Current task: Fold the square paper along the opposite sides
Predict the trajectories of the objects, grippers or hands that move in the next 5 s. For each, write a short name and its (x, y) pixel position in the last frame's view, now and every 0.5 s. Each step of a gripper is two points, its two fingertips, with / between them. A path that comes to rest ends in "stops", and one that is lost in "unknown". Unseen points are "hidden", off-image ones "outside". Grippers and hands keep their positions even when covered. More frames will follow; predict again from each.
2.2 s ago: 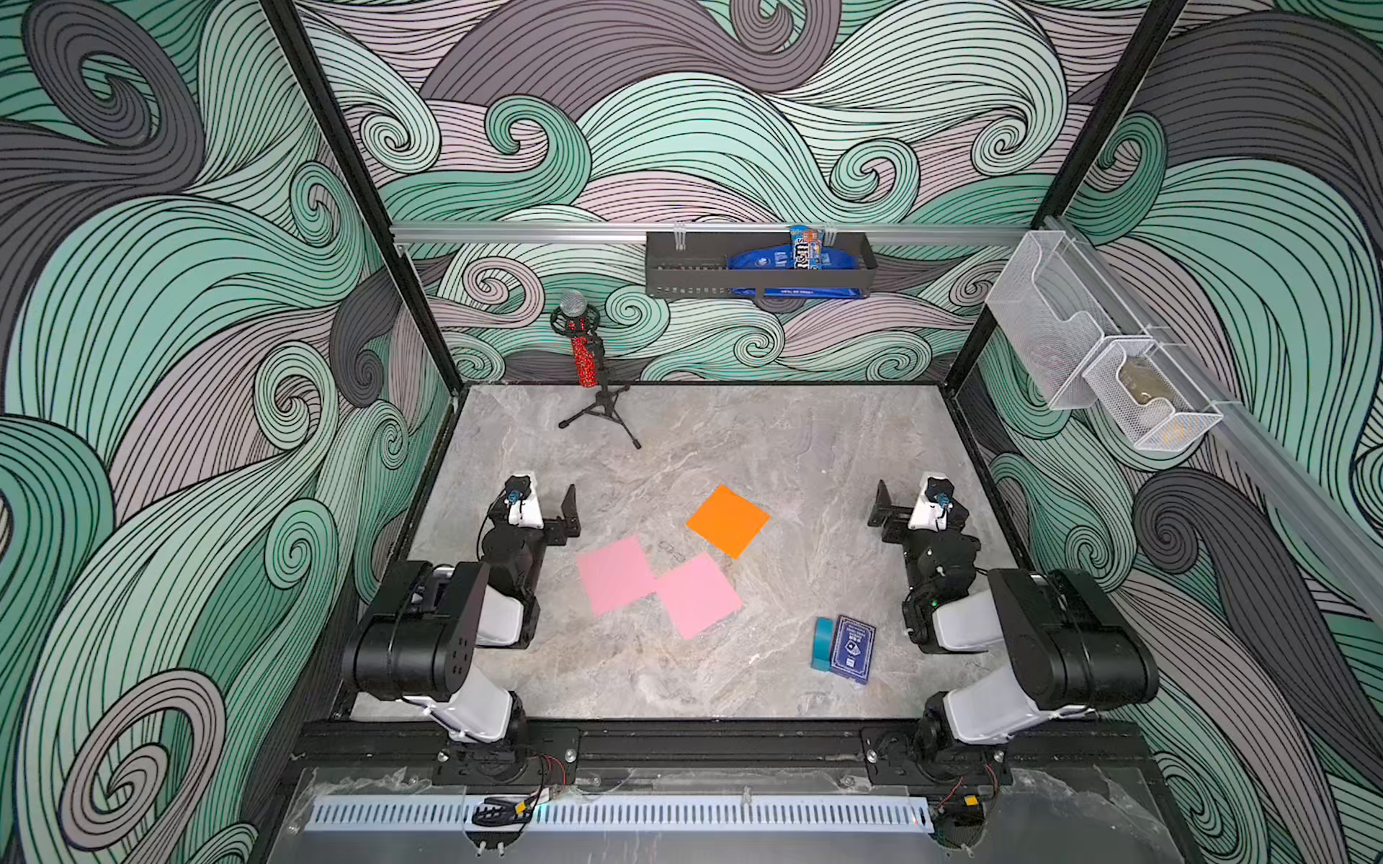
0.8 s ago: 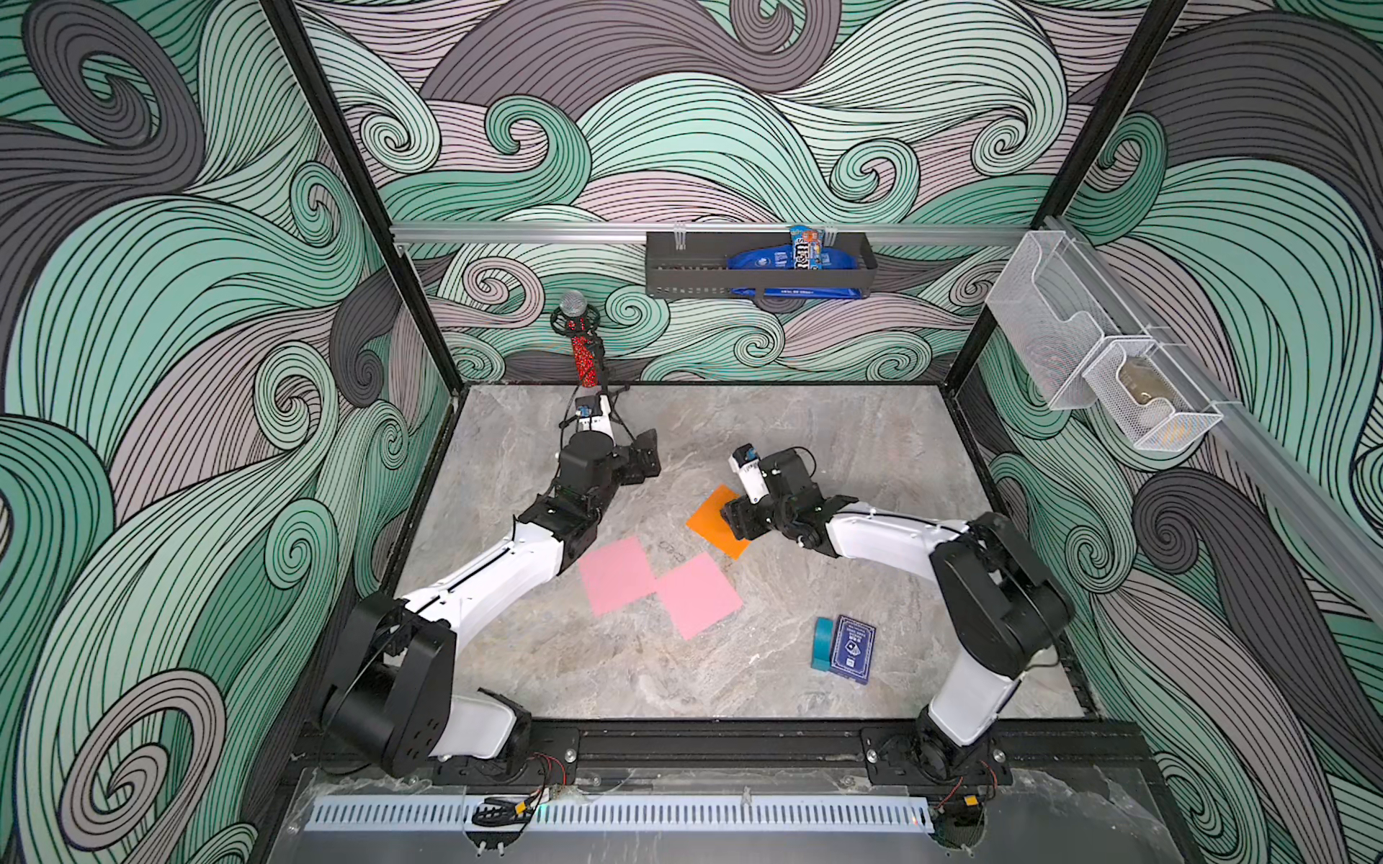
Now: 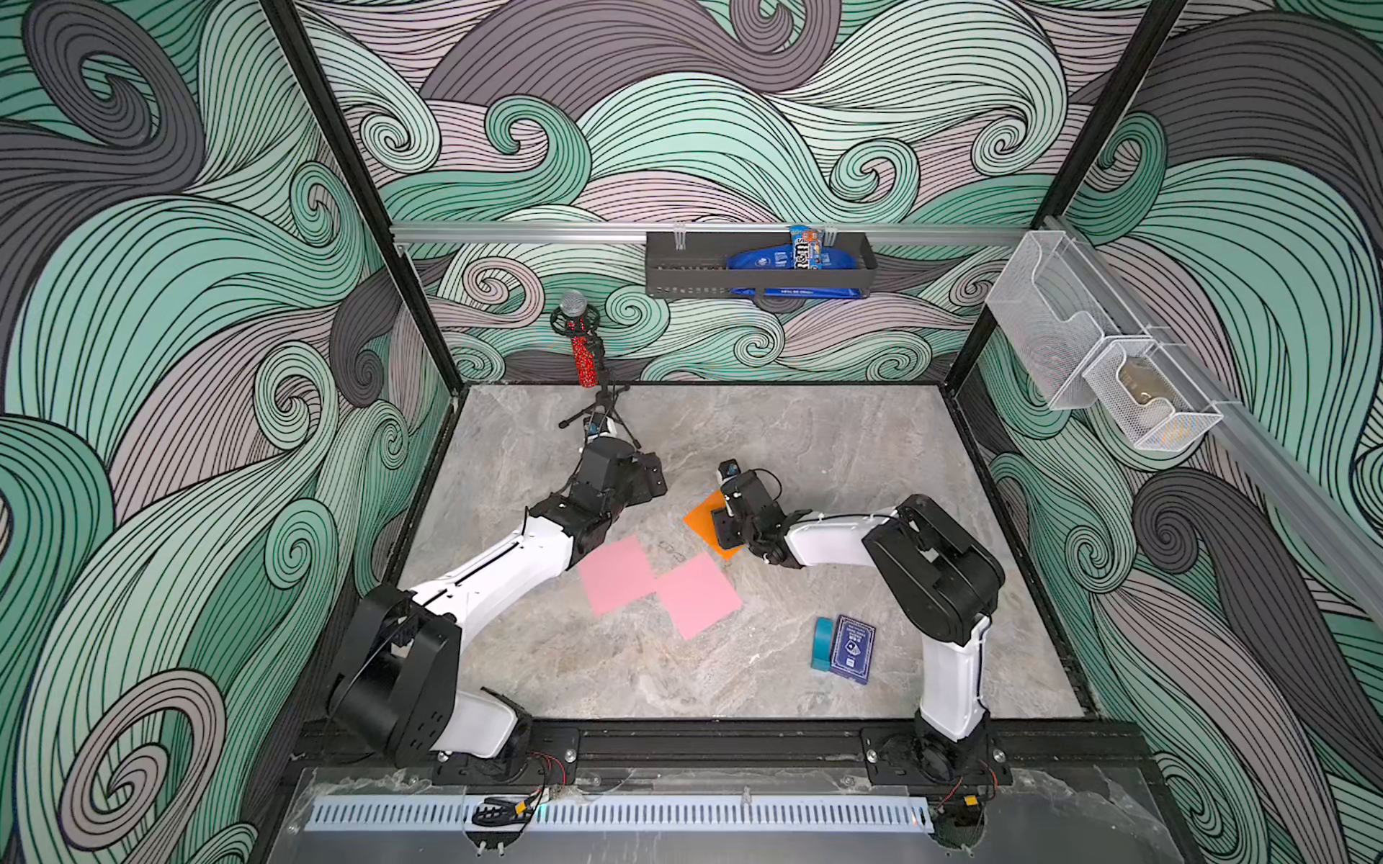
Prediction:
left gripper: (642, 456)/(663, 484) (657, 461)/(672, 491) (672, 465)/(684, 499) (678, 467)/(688, 501) (683, 465)/(694, 498) (698, 460)/(706, 489) (711, 460)/(717, 485) (709, 486)/(715, 512) (709, 482)/(715, 509) stops
right gripper: (718, 536)/(722, 503) (707, 525)/(705, 494) (706, 521)/(714, 490) (710, 530)/(715, 499) (718, 531)/(718, 503) (734, 510)/(739, 488) (747, 496)/(755, 478) (739, 518)/(748, 499) (744, 513)/(752, 494) (743, 511)/(751, 492) (729, 515)/(740, 496)

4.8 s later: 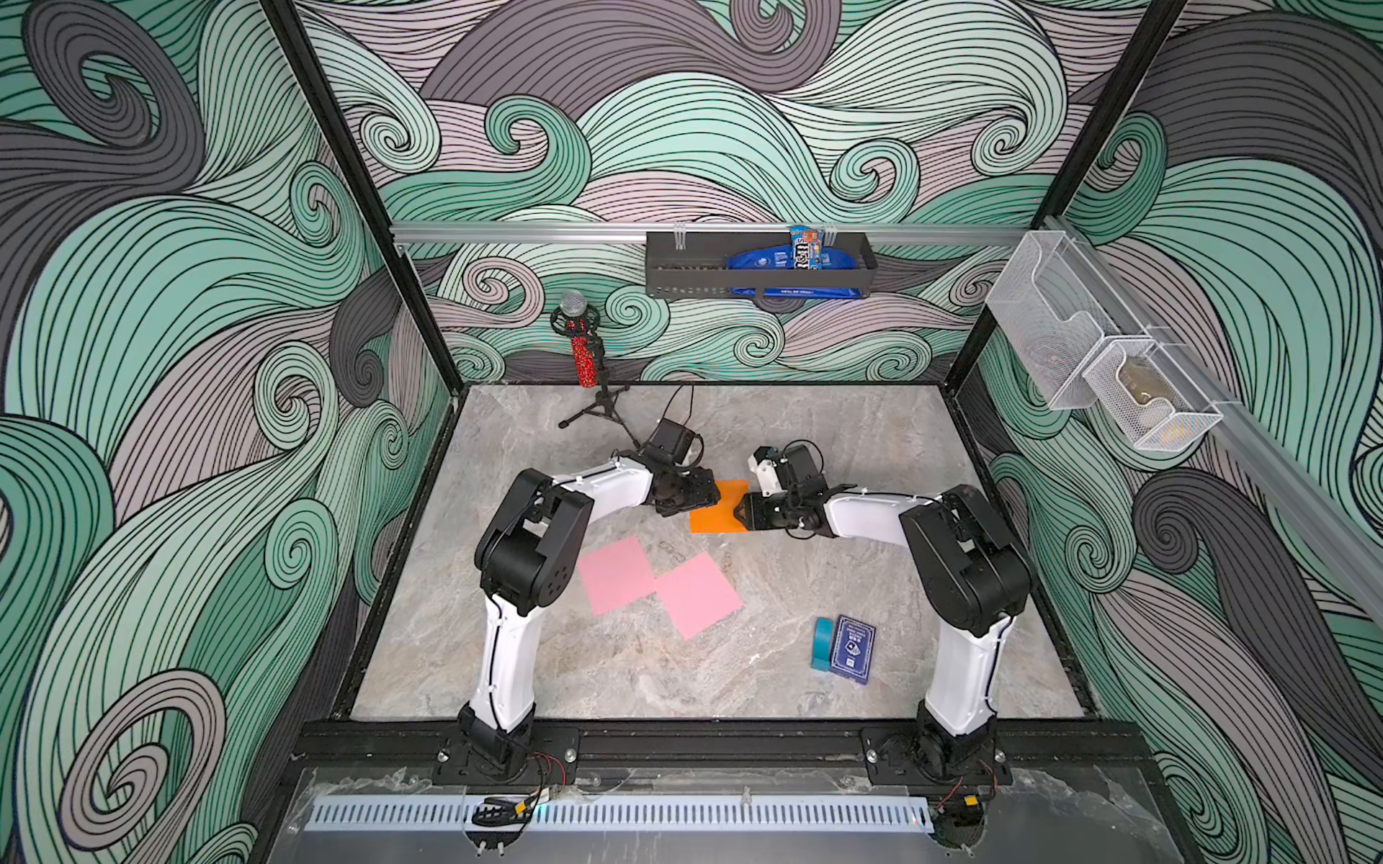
orange square paper: (720, 508) (715, 501) (717, 502) (707, 487) (710, 475) stops
left gripper: (713, 475)/(720, 501) (713, 480)/(720, 499) (706, 494)/(709, 504) (704, 479)/(706, 485) (703, 472)/(705, 476) (706, 468)/(706, 472) (702, 463)/(702, 467) (693, 459)/(693, 464) stops
right gripper: (733, 514)/(743, 495) (722, 516)/(733, 499) (721, 513)/(731, 498) (738, 489)/(742, 483) (738, 480)/(741, 474) (725, 475)/(726, 470) stops

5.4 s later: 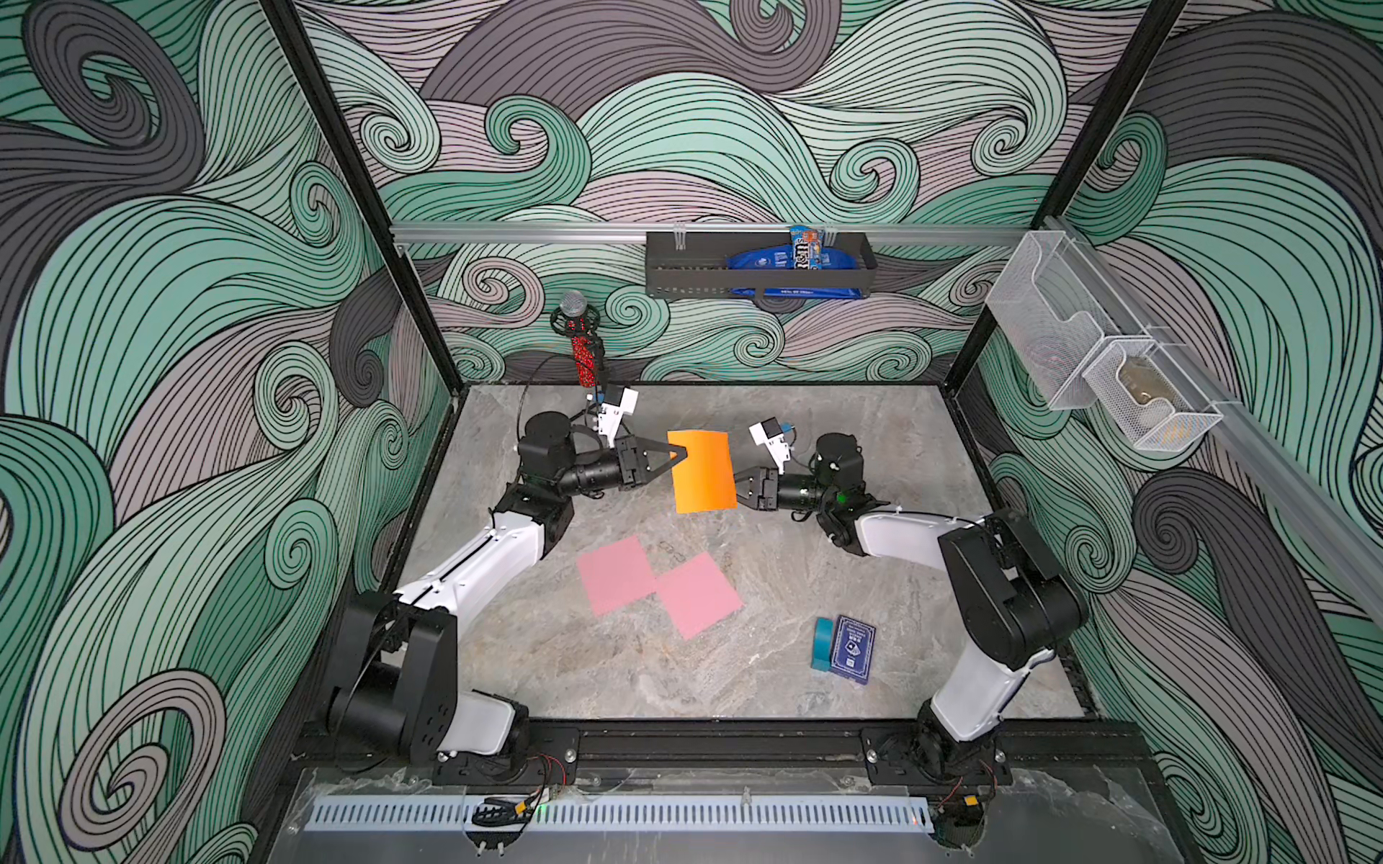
right gripper: (720, 486)/(722, 475) (733, 486)/(738, 473) (732, 486)/(737, 474) (708, 484)/(712, 476) (691, 493)/(694, 487) (685, 497)/(686, 492) stops

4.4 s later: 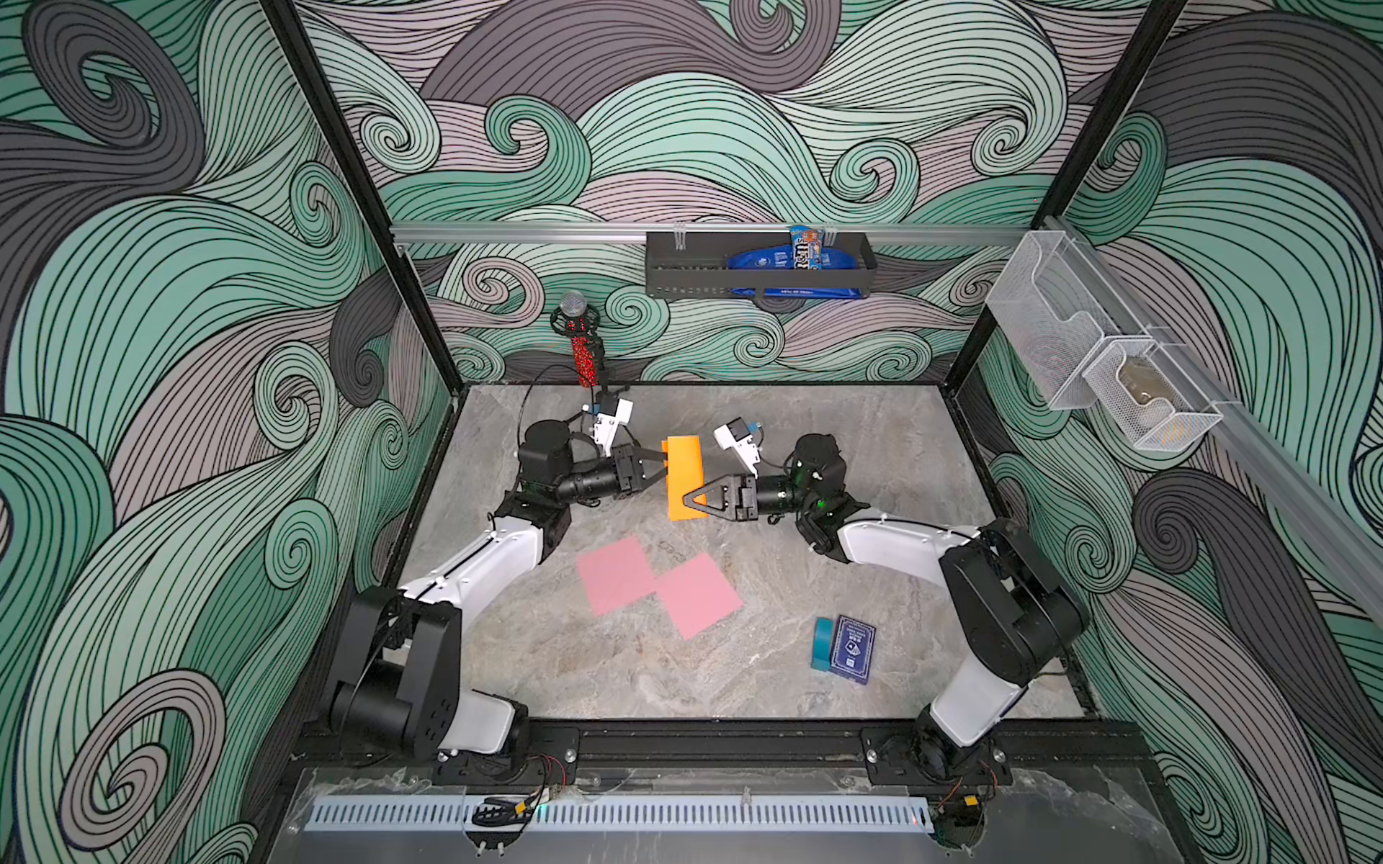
orange square paper: (685, 477) (685, 477) (685, 476) (683, 474) (683, 471) (683, 467) (687, 468) (695, 493) (691, 515) stops
left gripper: (681, 458)/(681, 464) (679, 456)/(679, 466) (675, 452)/(675, 465) (663, 442)/(656, 457) (670, 454)/(661, 467) (678, 469)/(674, 480) (685, 467)/(686, 472) (693, 489)/(695, 493) (691, 510)/(691, 515) stops
right gripper: (683, 501)/(683, 497) (682, 501)/(682, 497) (680, 500)/(680, 496) (678, 497)/(678, 492) (678, 495)/(678, 490) (678, 492)/(678, 488) (701, 496)/(708, 486) (725, 500)/(740, 483) (702, 503)/(713, 490) (691, 505)/(700, 494) (701, 499)/(708, 489)

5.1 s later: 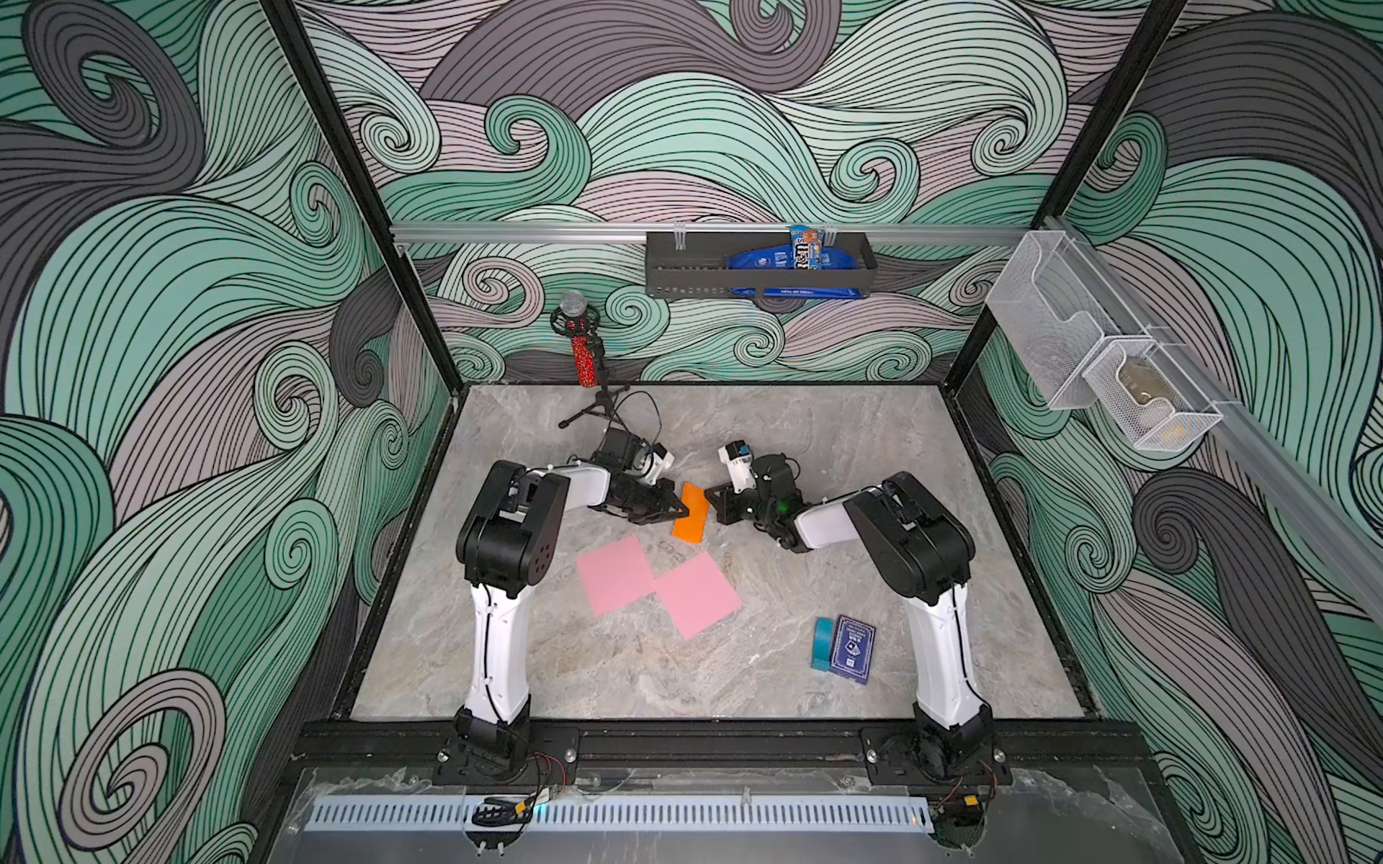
right gripper: (705, 497)/(711, 488) (701, 505)/(707, 496) (697, 514)/(704, 504) (694, 523)/(700, 512) (697, 538)/(704, 527) (698, 544)/(705, 533) (695, 533)/(701, 523) (694, 535)/(700, 524) (694, 543)/(701, 532) (691, 522)/(700, 512) (690, 509)/(698, 500)

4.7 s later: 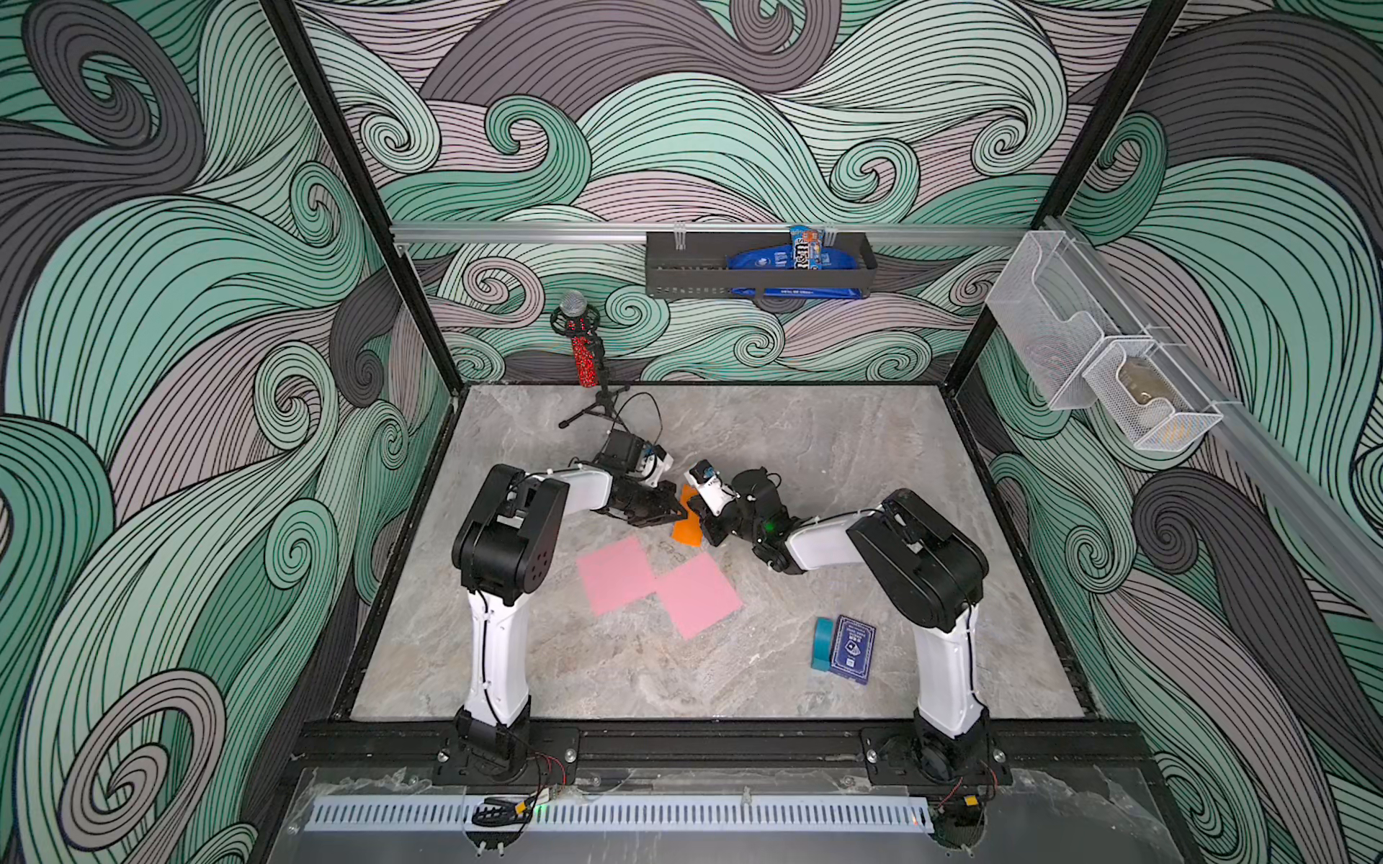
right gripper: (689, 505)/(698, 497) (690, 512)/(698, 502) (691, 518)/(698, 508) (688, 516)/(695, 505) (684, 513)/(692, 502) (698, 521)/(704, 510) (696, 514)/(702, 503) (696, 540)/(702, 529) (698, 551)/(705, 540) (694, 486)/(705, 477) (697, 485)/(707, 476)

